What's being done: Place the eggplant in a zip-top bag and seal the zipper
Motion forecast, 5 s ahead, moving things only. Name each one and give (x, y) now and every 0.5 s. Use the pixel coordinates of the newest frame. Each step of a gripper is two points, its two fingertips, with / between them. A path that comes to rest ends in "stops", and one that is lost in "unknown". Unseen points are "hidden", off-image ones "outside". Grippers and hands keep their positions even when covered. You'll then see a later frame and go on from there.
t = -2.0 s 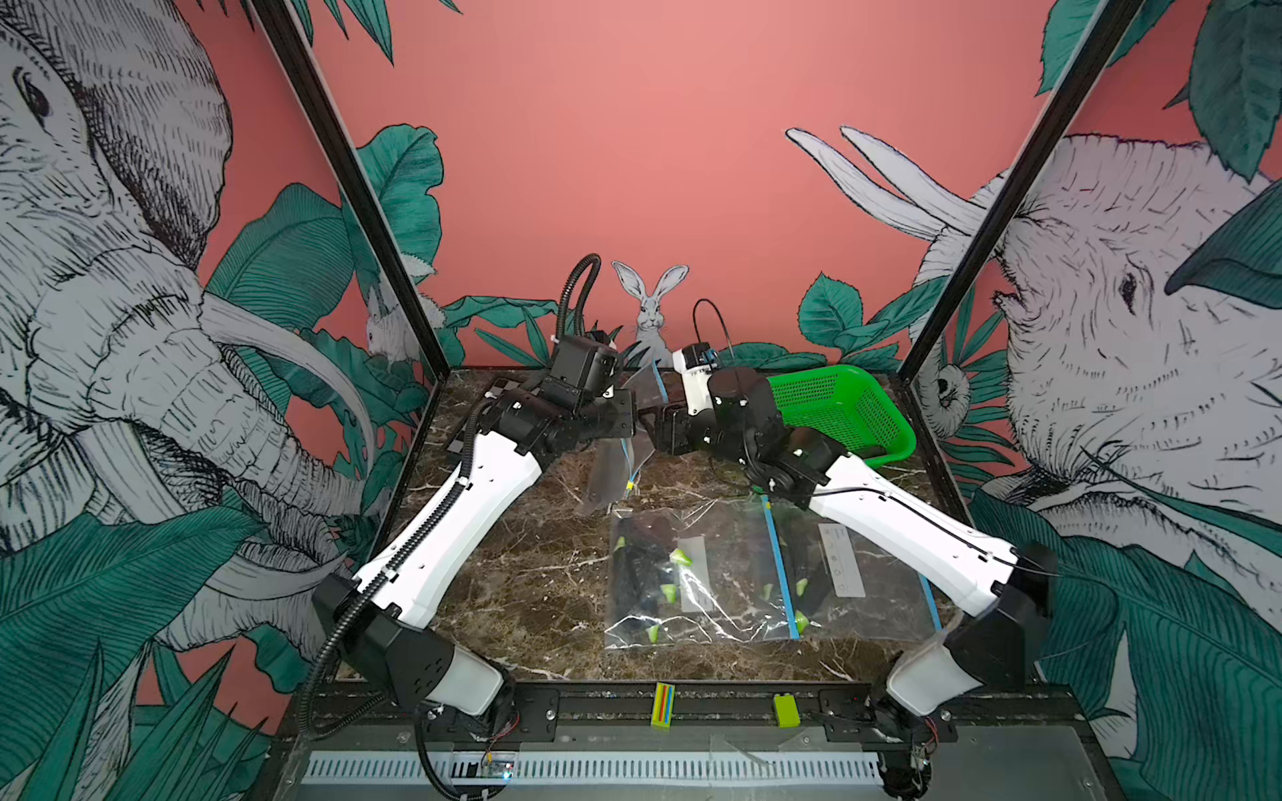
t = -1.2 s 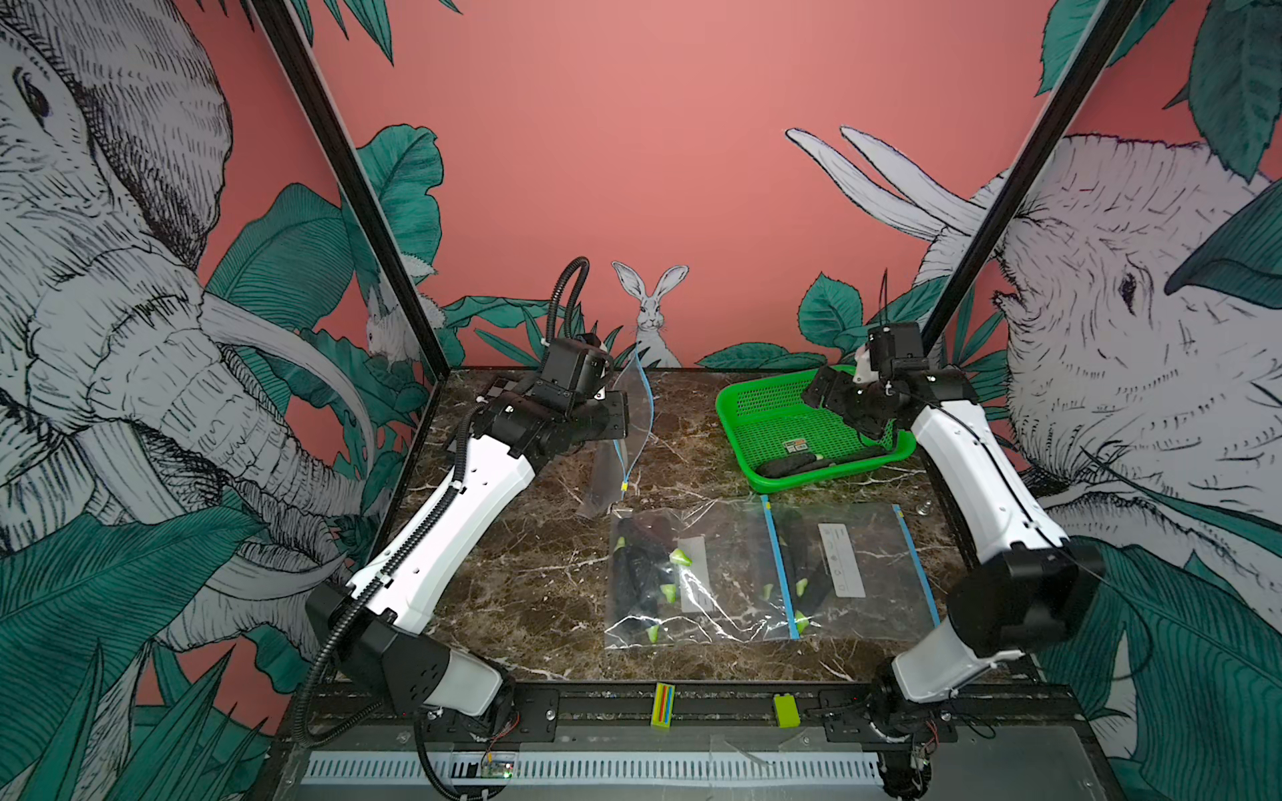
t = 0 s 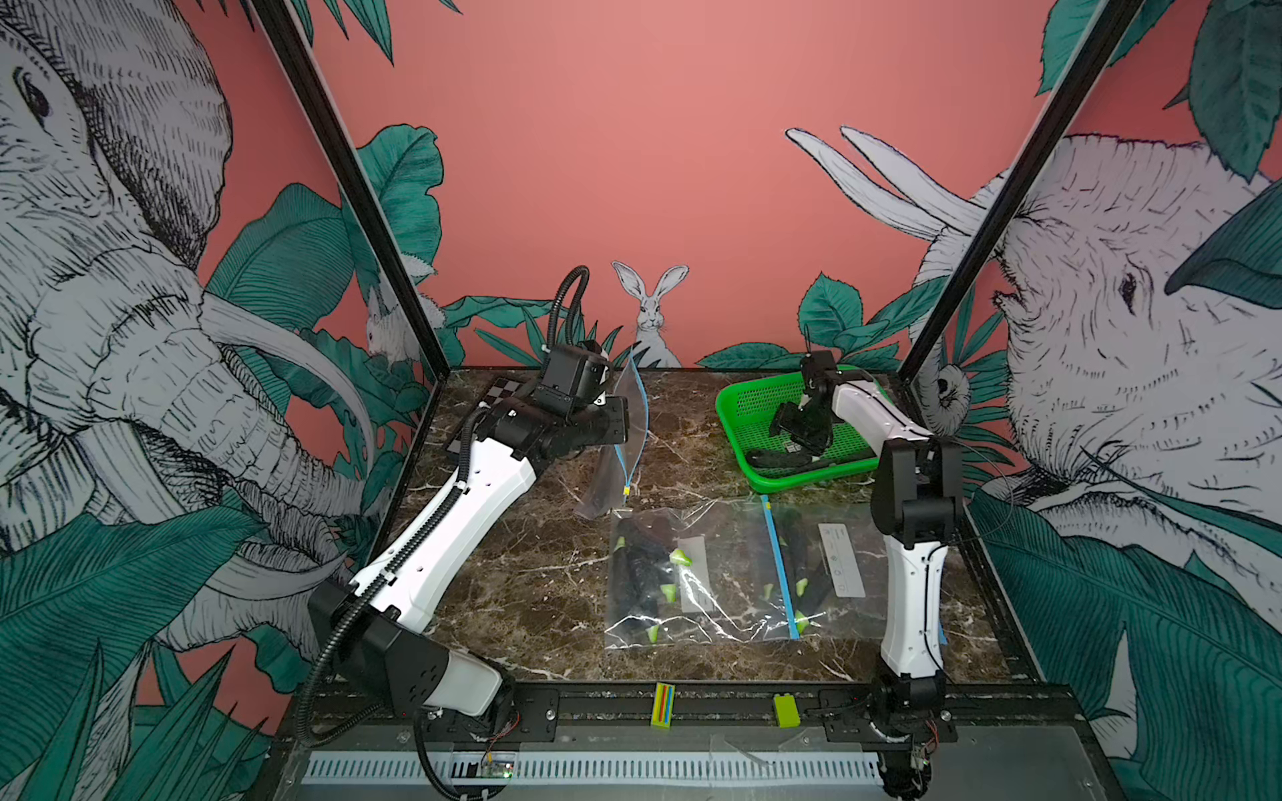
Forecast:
dark purple eggplant: (781, 459) (778, 460) (777, 461) (777, 461) (769, 449) (776, 434) (793, 419) (774, 385) (676, 365) (649, 358) (633, 360)
robot's right gripper: (771, 435)/(797, 450) (767, 436)/(792, 451) (776, 393)/(810, 414) (754, 428)/(785, 453) (748, 439)/(775, 463) (755, 435)/(765, 444) (778, 423)/(787, 430) (773, 379)/(784, 385) (655, 383)/(667, 384) (633, 378)/(645, 379) (620, 378)/(632, 379)

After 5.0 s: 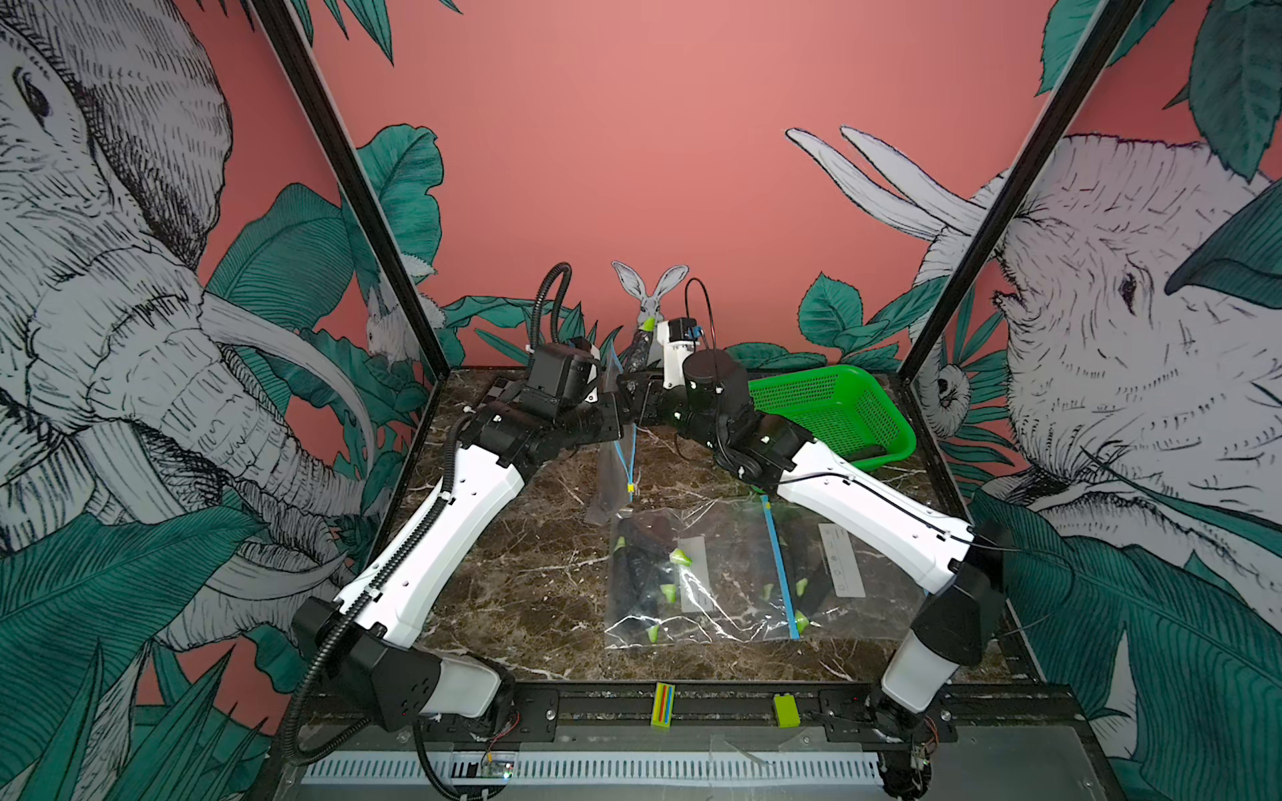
dark purple eggplant: (633, 360) (625, 376) (623, 405) (621, 443) (605, 479) stops
robot's right gripper: (620, 378)/(632, 379) (622, 394)/(635, 393) (630, 417)/(644, 415) (626, 408)/(646, 406) (633, 407)/(658, 404) (775, 361)/(819, 381) (816, 416)/(854, 439) (814, 414)/(850, 433) (828, 429)/(867, 448) (825, 446)/(862, 463) (820, 445)/(848, 460)

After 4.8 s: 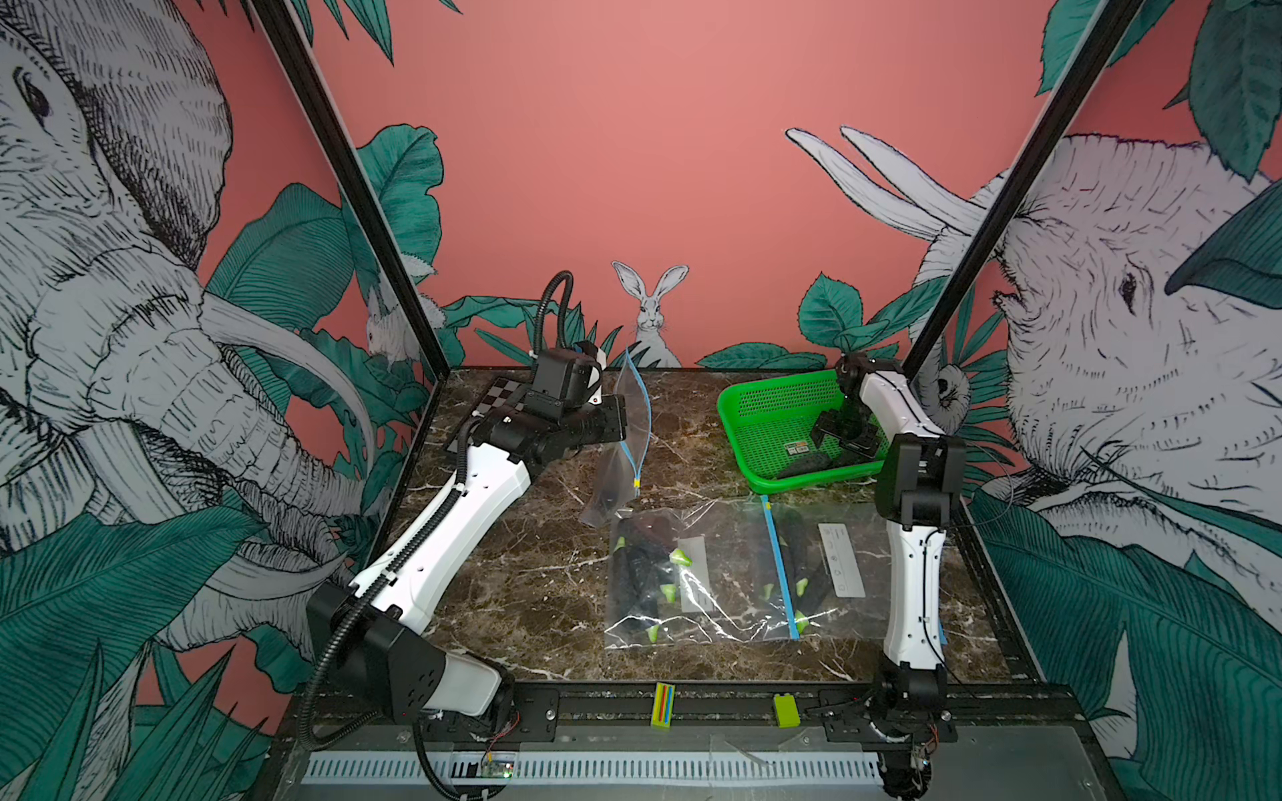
slender dark eggplant: (855, 453) (843, 439) (847, 417) (797, 386) (690, 370) (645, 381) (642, 397) (647, 400) (646, 391) (635, 396) (615, 448)
robot's right gripper: (821, 447)/(856, 464) (826, 445)/(840, 453) (843, 410)/(853, 416) (784, 376)/(795, 381) (669, 366)/(680, 369) (626, 374)/(637, 376) (630, 387)/(642, 388) (629, 403)/(641, 403) (634, 385)/(646, 385) (616, 395)/(629, 395) (617, 403)/(641, 402)

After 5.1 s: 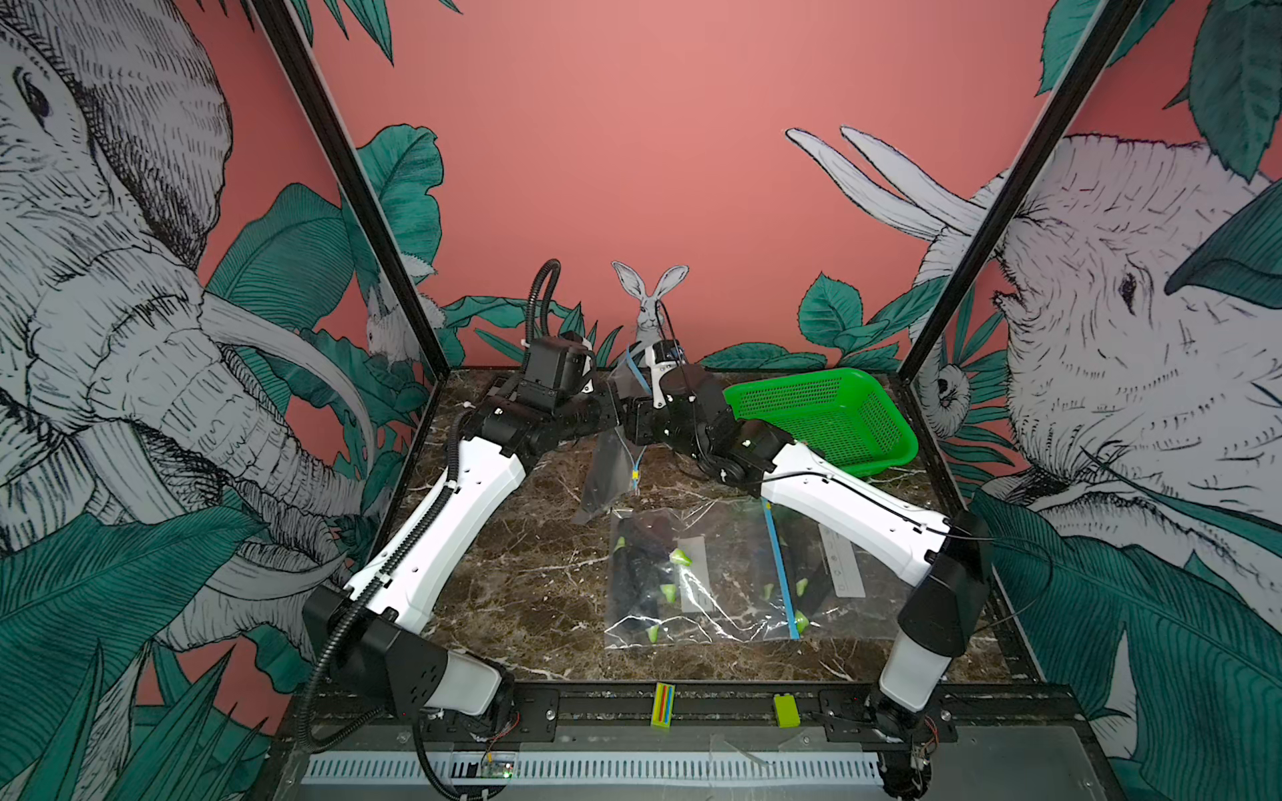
plump dark eggplant: hidden (797, 463) (797, 463) (797, 463) (797, 463) (793, 461) (792, 455) (806, 418) (752, 388) (681, 385) (651, 390)
robot's right gripper: (618, 404)/(643, 402) (698, 368)/(734, 375) (790, 386)/(830, 409) (781, 417)/(818, 437) (784, 435)/(819, 451) (789, 448)/(816, 460) (789, 447)/(802, 453) (803, 400)/(814, 406) (756, 347)/(767, 351) (660, 327)/(672, 330) (636, 340)/(647, 342)

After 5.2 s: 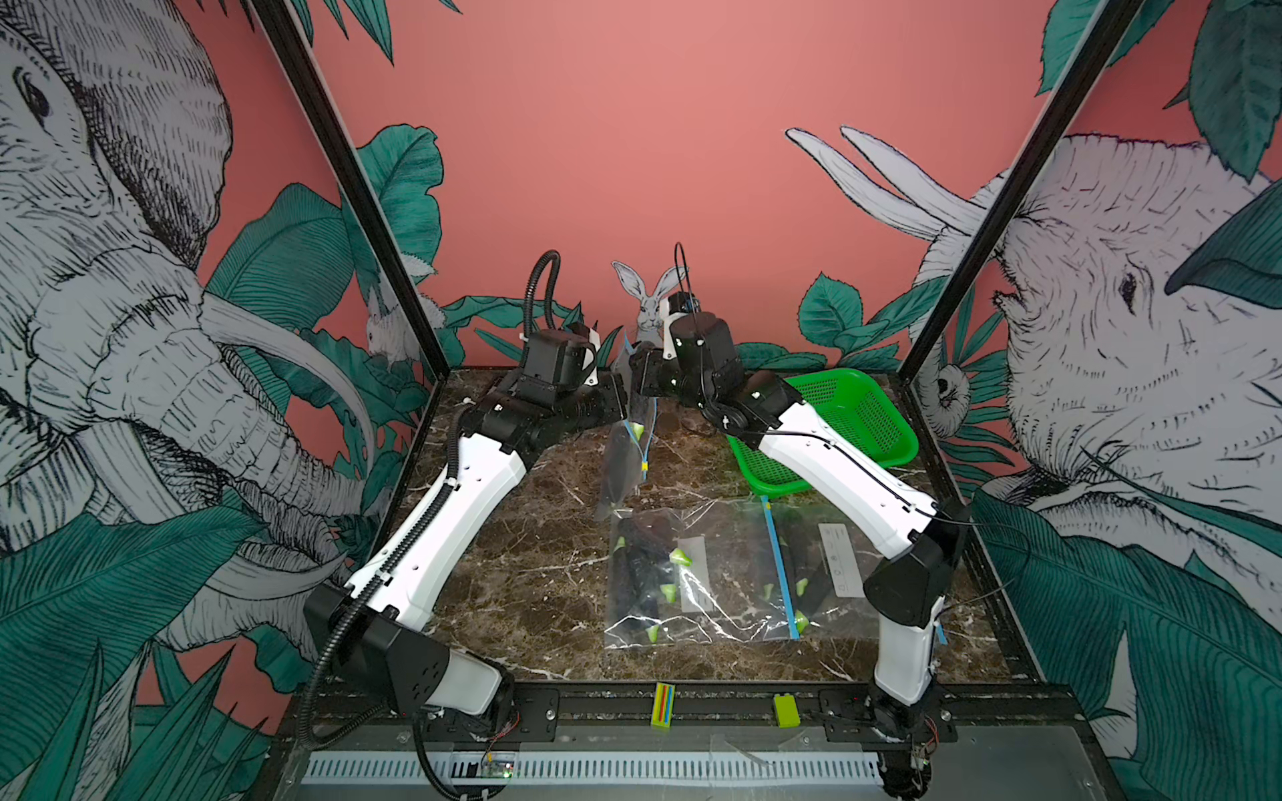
clear zip-top bag with yellow slider: (625, 439) (627, 437) (630, 410) (633, 387) stops
dark purple eggplant: (613, 477) (613, 475) (618, 448) (620, 426) stops
slender dark eggplant: (621, 469) (621, 467) (625, 442) (628, 421) stops
plump dark eggplant: (639, 392) (621, 463) (626, 445) (630, 427) stops
robot's left gripper: (627, 397)/(627, 397) (627, 397)/(627, 397) (619, 361)/(619, 361) (620, 336)/(620, 336) stops
robot's right gripper: (633, 359)/(644, 360) (625, 358)/(662, 360) (718, 374)/(760, 365) (713, 425)/(727, 415) (666, 436)/(678, 424) (658, 415)/(667, 407) (662, 408)/(667, 404) stops

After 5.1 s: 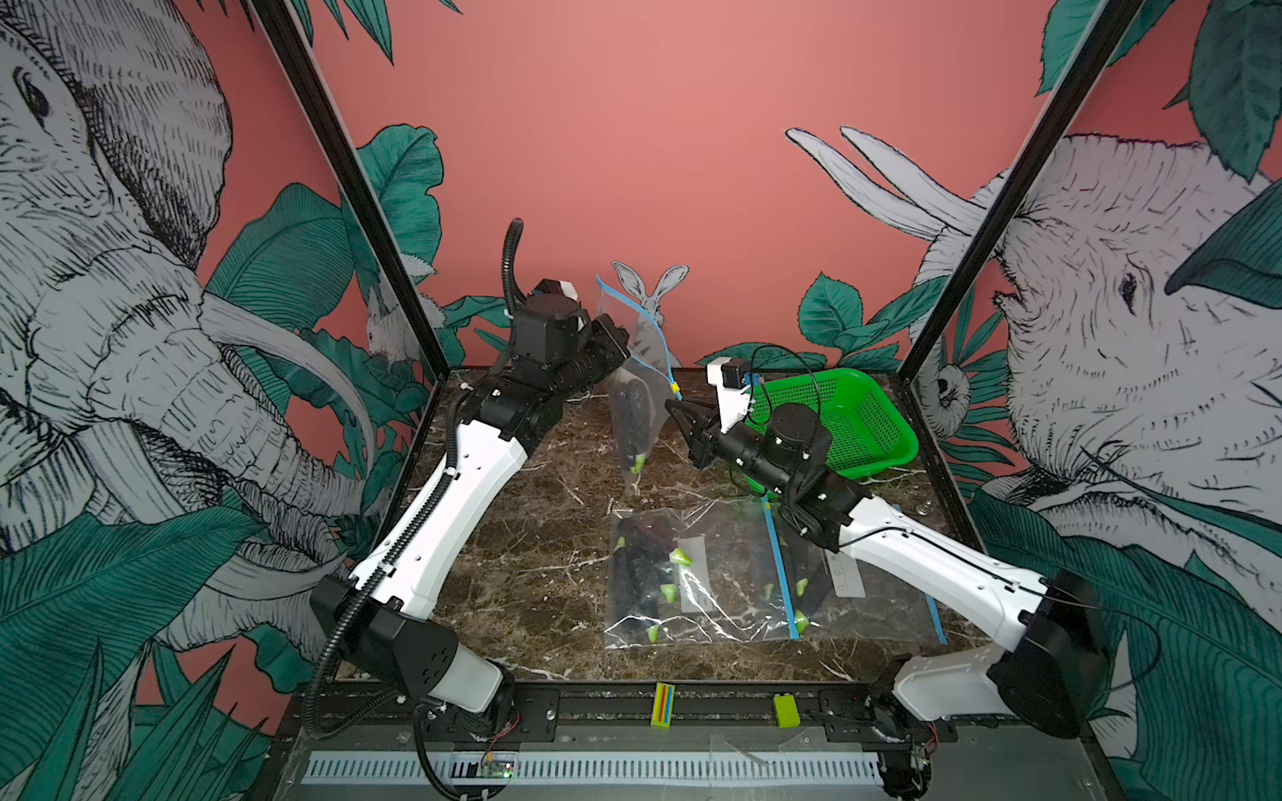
clear zip-top bag with yellow slider: (637, 388) (661, 425) (680, 452) (689, 462) (697, 472) (700, 475) (701, 475) (702, 481) (693, 483) (684, 484) (681, 481)
dark purple eggplant: (629, 423) (663, 461) (691, 493) (709, 510) (727, 528) (733, 532) (732, 530) (729, 532) (712, 517) (694, 502) (693, 497)
slender dark eggplant: (637, 419) (669, 457) (698, 488) (717, 506) (736, 523) (743, 527) (741, 525) (739, 525) (718, 508) (698, 492) (697, 487)
plump dark eggplant: (639, 425) (670, 465) (696, 498) (709, 515) (723, 531) (726, 535) (725, 533) (721, 540) (697, 543) (673, 546) (673, 547)
robot's left gripper: (626, 334)/(626, 334) (619, 346)/(633, 335) (606, 326)/(634, 315) (661, 328)/(677, 356) (684, 356)/(683, 386) (699, 361)/(687, 387) (711, 361)/(706, 398) (716, 385)/(714, 421) (708, 409)/(708, 428) (707, 417)/(706, 424) (704, 419)/(704, 422)
robot's right gripper: (666, 404)/(669, 402) (676, 401)/(676, 401) (691, 392)/(691, 392) (712, 405)/(712, 405) (720, 421)/(721, 420) (719, 413)/(719, 413) (721, 410)/(721, 409) (708, 423)/(708, 423) stops

